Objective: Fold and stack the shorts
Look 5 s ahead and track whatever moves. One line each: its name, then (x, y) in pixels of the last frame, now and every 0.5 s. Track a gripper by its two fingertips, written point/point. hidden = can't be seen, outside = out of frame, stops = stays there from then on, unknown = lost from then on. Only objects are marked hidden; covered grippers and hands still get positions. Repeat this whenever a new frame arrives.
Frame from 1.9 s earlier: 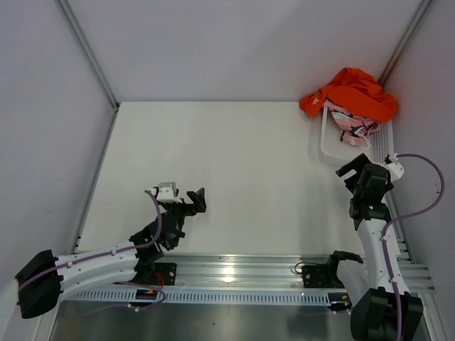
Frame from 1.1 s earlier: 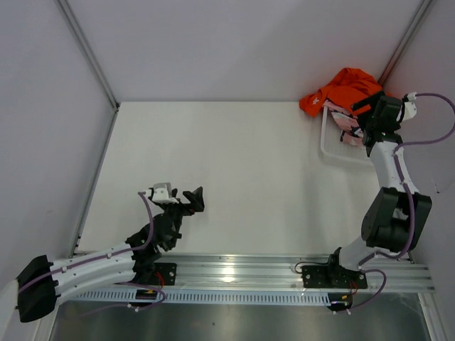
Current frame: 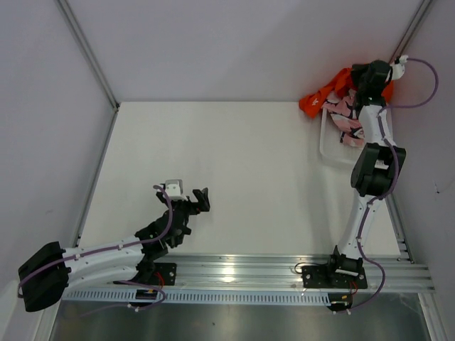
orange drawstring shorts: (348, 90) (305, 73) (216, 176) (209, 198) (209, 198) (209, 198) (209, 198) (209, 198) (209, 198) (209, 198) (222, 199)
pink patterned shorts: (350, 119) (343, 136) (344, 139) (345, 132) (352, 128) (353, 113) (353, 110) stops
white plastic basket: (356, 131) (353, 155) (353, 158) (353, 158) (355, 151) (361, 136) (362, 132) stops
robot's left gripper: (182, 188)/(206, 187) (180, 187)/(204, 186) (166, 181)/(186, 177) (175, 185)/(199, 183) (174, 184)/(197, 182) (177, 183)/(202, 183) (183, 178)/(208, 178) (178, 169)/(201, 165) (186, 179)/(209, 177) (194, 184)/(214, 183) (190, 182)/(190, 182)
robot's right gripper: (354, 65)/(354, 65) (305, 3)/(305, 3) (270, 108)/(286, 112) (308, 152)/(327, 157) (322, 155)/(323, 155) (325, 132)/(332, 131) (289, 110)/(311, 109) (233, 152)/(250, 149) (221, 148)/(237, 147) (235, 150)/(235, 150) (283, 153)/(283, 153)

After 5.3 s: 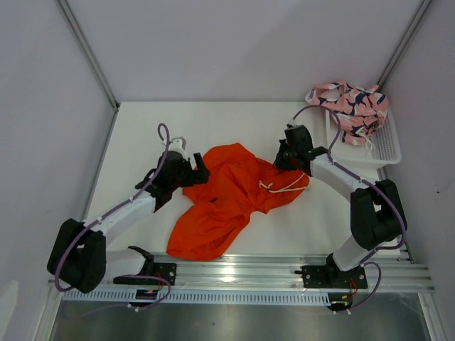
orange drawstring shorts: (230, 200) (228, 200) (225, 200) (217, 198) (211, 198) stops
robot's left gripper: (188, 175)/(209, 173) (225, 169)/(246, 172) (233, 180)/(233, 180) (205, 172)/(205, 172) (204, 188)/(204, 188) (204, 190)/(204, 190) (202, 191)/(202, 191) (202, 192)/(202, 192) (201, 192)/(202, 192) (198, 191)/(198, 191) (175, 199)/(194, 194)
robot's right gripper: (275, 165)/(275, 165) (272, 166)/(272, 166) (271, 165)/(271, 165) (270, 165)/(270, 165) (265, 163)/(274, 166) (276, 168)/(284, 170) (280, 171)/(290, 173) (283, 169)/(294, 170) (281, 176)/(287, 176) (287, 181)/(287, 181) (296, 181)/(296, 181)

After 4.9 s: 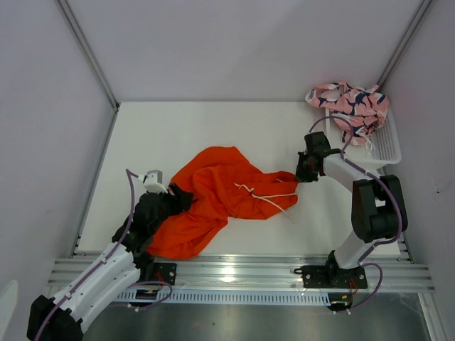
orange drawstring shorts: (213, 200) (211, 200) (210, 200) (210, 200) (210, 200) (211, 186) (212, 162) (193, 164) (171, 181) (209, 196) (237, 174)
robot's left gripper: (178, 197)/(192, 193) (183, 161)/(206, 159) (217, 149)/(237, 158) (220, 163)/(237, 173) (225, 174)/(225, 174) (220, 154)/(220, 154) (184, 125)/(184, 125) (161, 114)/(161, 114) (77, 108)/(77, 108) (191, 94)/(191, 94) (222, 90)/(222, 90)
robot's right gripper: (296, 180)/(296, 180) (293, 182)/(293, 182) (292, 179)/(292, 179) (291, 175)/(291, 175) (291, 175)/(291, 175) (296, 165)/(296, 165) (294, 129)/(294, 129) (269, 150)/(269, 150) (277, 174)/(277, 174) (286, 155)/(286, 155) (301, 147)/(301, 147)

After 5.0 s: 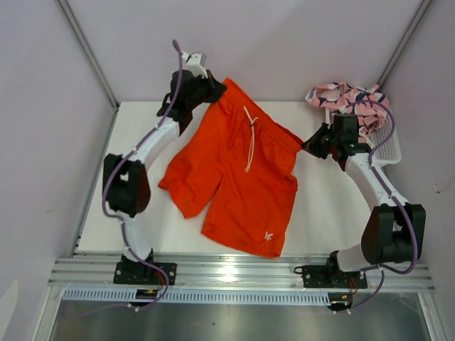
orange drawstring shorts: (237, 173) (243, 174) (243, 174) (243, 174) (243, 174) (243, 175) (240, 179) (237, 181) (235, 183) (247, 191) (266, 203)
robot's left gripper: (224, 86)/(225, 86) (207, 83)/(229, 83) (263, 175)/(284, 188) (267, 218)/(285, 231) (266, 235)/(279, 244) (272, 246)/(274, 247) (251, 257)/(251, 257) (241, 260)/(241, 260) (236, 262)/(236, 262) (242, 272)/(242, 272) (275, 296)/(275, 296)
robot's right gripper: (302, 146)/(302, 146) (307, 131)/(320, 140) (305, 150)/(316, 156) (308, 154)/(319, 160) (310, 154)/(320, 160) (313, 154)/(323, 161) (307, 160)/(318, 167) (305, 164)/(316, 170) (302, 169)/(311, 173) (314, 168)/(314, 168) (338, 176)/(338, 176)

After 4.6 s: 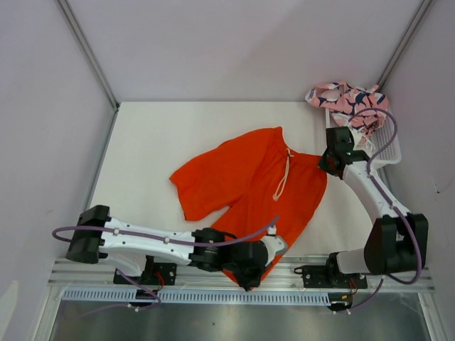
orange drawstring shorts: (255, 195) (271, 206) (262, 182) (254, 172) (247, 161) (246, 165) (240, 159) (220, 114) (216, 99) (232, 169) (242, 191)
robot's left gripper: (258, 284)/(258, 284) (264, 257)/(264, 257) (218, 201)/(218, 201) (210, 190)/(210, 190) (196, 161)/(196, 161) (144, 138)/(144, 138) (156, 71)/(156, 71) (101, 25)/(101, 25) (155, 97)/(155, 97) (182, 189)/(182, 189) (184, 187)/(184, 187)
robot's right gripper: (326, 167)/(326, 167) (337, 169)/(337, 169) (317, 134)/(317, 134) (309, 123)/(309, 123) (317, 120)/(317, 120) (356, 103)/(356, 103) (325, 84)/(325, 84) (289, 19)/(289, 19) (297, 87)/(297, 87) (306, 154)/(306, 154) (315, 189)/(315, 189)

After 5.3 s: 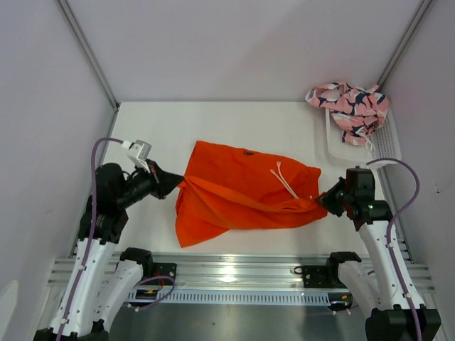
orange drawstring shorts: (244, 193) (245, 182) (247, 171) (244, 161) (240, 154) (237, 155) (240, 163) (245, 158) (251, 156) stops
robot's left gripper: (183, 177)/(183, 177) (186, 160)/(186, 160) (188, 129)/(188, 129) (190, 124)/(190, 124) (183, 121)/(183, 121) (171, 138)/(171, 138) (176, 138)/(176, 138) (190, 106)/(190, 106) (185, 111)/(202, 106) (196, 123)/(214, 120) (209, 145)/(225, 140)
robot's right gripper: (317, 200)/(317, 200) (321, 205)/(321, 205) (322, 167)/(322, 167) (317, 144)/(317, 144) (316, 151)/(316, 151) (324, 167)/(324, 167) (322, 179)/(322, 179) (319, 152)/(319, 152) (311, 130)/(324, 147) (312, 142)/(312, 143) (304, 147)/(304, 147)

